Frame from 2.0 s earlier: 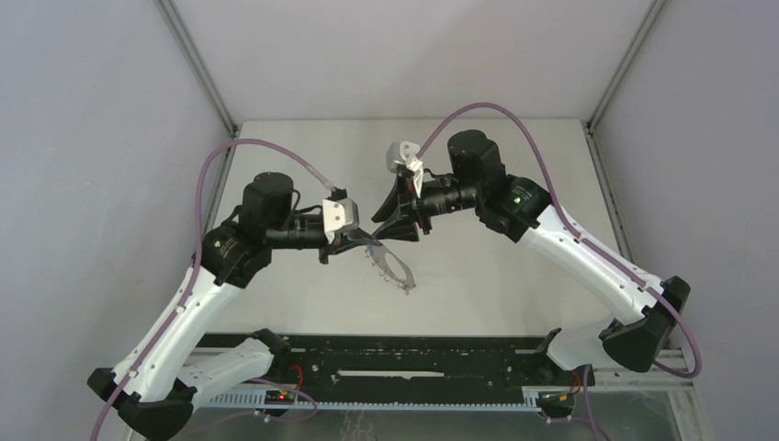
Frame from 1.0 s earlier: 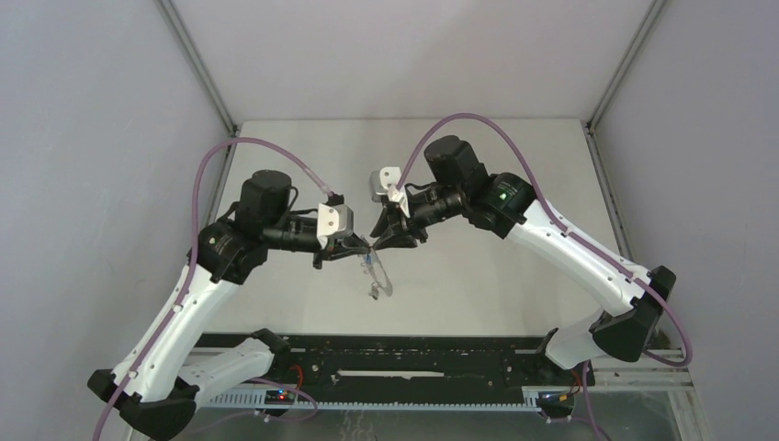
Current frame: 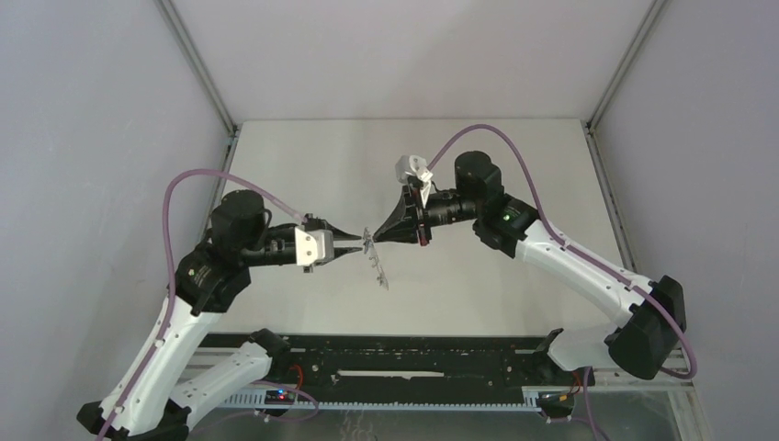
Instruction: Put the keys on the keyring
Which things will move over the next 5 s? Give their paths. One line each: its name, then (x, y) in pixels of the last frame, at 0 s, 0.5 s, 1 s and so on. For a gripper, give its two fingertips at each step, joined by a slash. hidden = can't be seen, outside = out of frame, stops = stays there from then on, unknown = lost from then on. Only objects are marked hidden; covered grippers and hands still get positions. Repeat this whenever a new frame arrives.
flat metal keyring plate: (375, 257) (369, 281) (381, 269) (372, 274) (379, 272) (381, 279) (374, 270) (377, 280) (376, 272) (378, 265) (379, 273)
key with black tag: (382, 280) (371, 310) (396, 296) (373, 290) (384, 295) (388, 308) (378, 287) (378, 309) (381, 299) (384, 287) (377, 310)
robot's left gripper: (363, 240)/(363, 246) (365, 235)/(366, 247) (368, 252)/(368, 259) (370, 248)/(370, 251) (368, 251)/(368, 251) (367, 255)/(367, 255) (367, 255)/(367, 255) (364, 245)/(364, 260) (362, 242)/(365, 258) (368, 244)/(370, 259) (372, 250)/(372, 251)

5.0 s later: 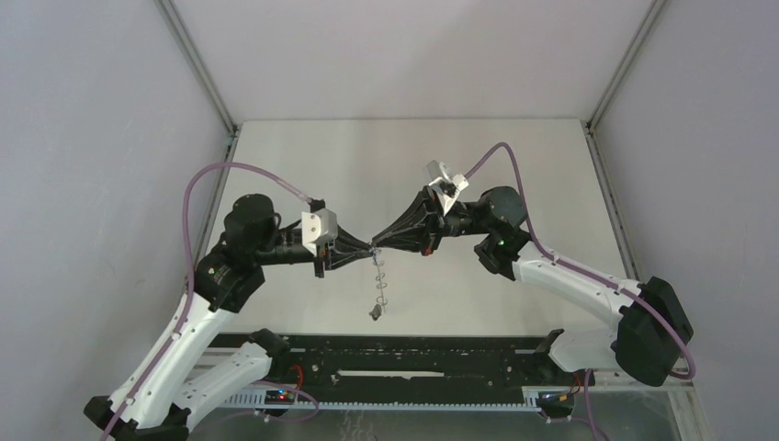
key with blue tag: (375, 258) (372, 261) (370, 263) (371, 262) (372, 251) (371, 258) hidden hidden (362, 279) stops
key with black tag: (376, 312) (385, 295) (379, 299) (384, 308) (389, 293) (386, 290) (384, 290) (383, 290) (382, 312) (385, 321) (396, 308)
robot's left gripper: (372, 249)/(372, 252) (374, 254)/(374, 254) (372, 250)/(372, 250) (366, 235)/(370, 257) (355, 232)/(365, 267) (366, 233)/(371, 269) (373, 254)/(372, 281) (373, 239)/(373, 278) (377, 249)/(374, 288) (375, 282)/(375, 282) (368, 286)/(368, 286)
robot's right gripper: (372, 240)/(372, 240) (372, 241)/(372, 241) (370, 245)/(370, 245) (373, 242)/(373, 242) (377, 226)/(377, 226) (369, 238)/(369, 238) (367, 237)/(367, 237) (360, 251)/(360, 251) (359, 258)/(359, 258) (363, 251)/(363, 251) (375, 193)/(355, 178)

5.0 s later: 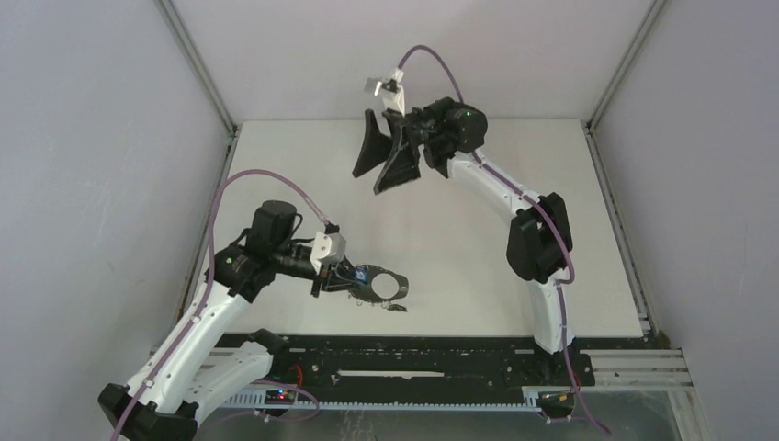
flat metal keyring plate: (379, 284) (376, 219) (376, 207) (375, 208) (373, 208) (379, 211) (393, 213) stops
key with blue tag: (360, 275) (360, 206) (358, 189) (356, 190) (354, 191) (363, 194) (381, 197) (386, 190) stops
key with black tag: (397, 307) (394, 245) (397, 234) (390, 243) (382, 254) (382, 259) (390, 250) (388, 242) stops
robot's left gripper: (368, 285)/(368, 285) (367, 222)/(367, 222) (367, 209)/(367, 209) (367, 212)/(367, 212) (362, 213)/(366, 226) (294, 178)/(326, 190) (253, 178)/(292, 183) (251, 181)/(288, 184) (279, 234)/(310, 240) (273, 218)/(306, 222) (264, 221)/(297, 220)
robot's right gripper: (376, 187)/(356, 173) (403, 74)/(412, 67) (430, 193)/(449, 177) (397, 224)/(402, 210) (384, 218)/(384, 218) (391, 207)/(391, 207) (403, 204)/(406, 205) (419, 190)/(448, 194) (532, 222)/(565, 236) (532, 218)/(563, 230) (520, 222)/(553, 229)

